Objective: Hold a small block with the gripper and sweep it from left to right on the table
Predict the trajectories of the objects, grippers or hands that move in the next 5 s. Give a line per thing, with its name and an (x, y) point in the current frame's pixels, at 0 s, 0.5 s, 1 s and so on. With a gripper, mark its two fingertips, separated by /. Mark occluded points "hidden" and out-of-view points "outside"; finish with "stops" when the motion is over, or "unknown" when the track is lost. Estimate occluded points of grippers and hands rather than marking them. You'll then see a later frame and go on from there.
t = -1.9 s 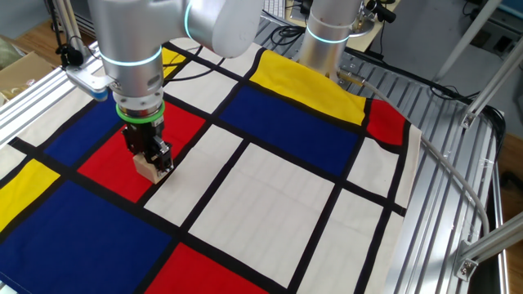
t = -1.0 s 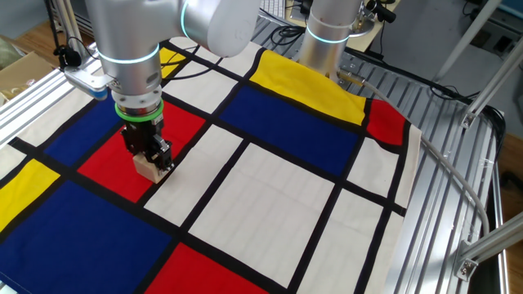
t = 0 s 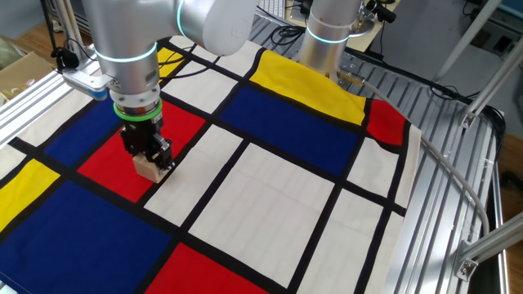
small wooden block: (152, 166) (152, 166) (153, 166) (154, 167) (156, 167) (161, 169) (163, 170) (166, 171) (170, 173) stops
robot gripper: (144, 158)/(164, 170) (144, 158)/(165, 169) (144, 158)/(165, 170) (146, 160)/(167, 171) (148, 161)/(168, 172) (152, 163)/(173, 174) (155, 164)/(175, 175) (158, 165)/(178, 176) (162, 167)/(182, 178) stops

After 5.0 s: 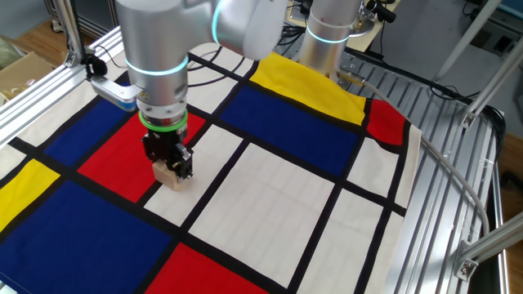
small wooden block: (170, 173) (176, 174) (179, 175) (179, 175) (181, 176) (183, 176) (185, 178) stops
robot gripper: (162, 167)/(182, 178) (168, 168)/(188, 180) (170, 168)/(190, 180) (170, 168)/(190, 180) (172, 169)/(193, 181) (175, 170)/(195, 182) (177, 171)/(197, 183) stops

